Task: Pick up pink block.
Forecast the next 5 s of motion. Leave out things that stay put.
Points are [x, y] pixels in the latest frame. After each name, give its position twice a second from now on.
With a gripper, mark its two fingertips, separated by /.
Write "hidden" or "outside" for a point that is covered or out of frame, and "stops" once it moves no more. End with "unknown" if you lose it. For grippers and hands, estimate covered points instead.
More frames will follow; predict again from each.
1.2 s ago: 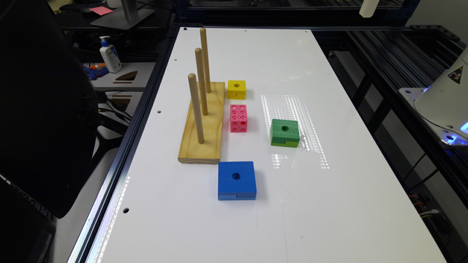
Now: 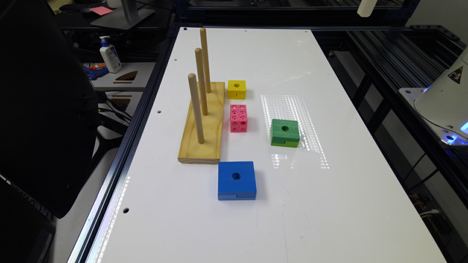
white robot gripper: [363, 15]/[350, 0] [348, 16]/[336, 0] [333, 17]/[322, 0] [318, 18]/[308, 0] [304, 18]/[295, 0] [290, 18]/[282, 0] [283, 23]/[275, 4] [276, 30]/[269, 9] [267, 58]/[261, 36] [265, 72]/[259, 50] [263, 83]/[257, 59]

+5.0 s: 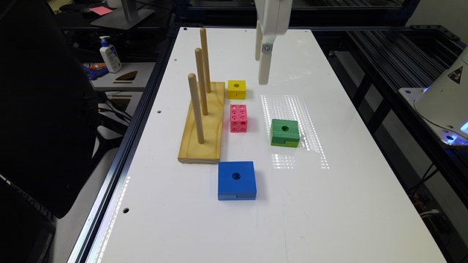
pink block: [238, 118] [238, 118] [238, 118] [238, 118] [238, 118] [238, 118] [238, 118] [239, 116] [240, 109] [242, 97] [244, 79]
white robot gripper: [263, 83]/[257, 59] [256, 95]/[251, 71] [252, 103]/[248, 78] [249, 111]/[246, 86] [246, 121]/[243, 96] [244, 129]/[241, 103] [239, 133]/[238, 109] [234, 132]/[234, 112] [234, 126]/[234, 107] [235, 115]/[235, 97] [237, 97]/[237, 80]

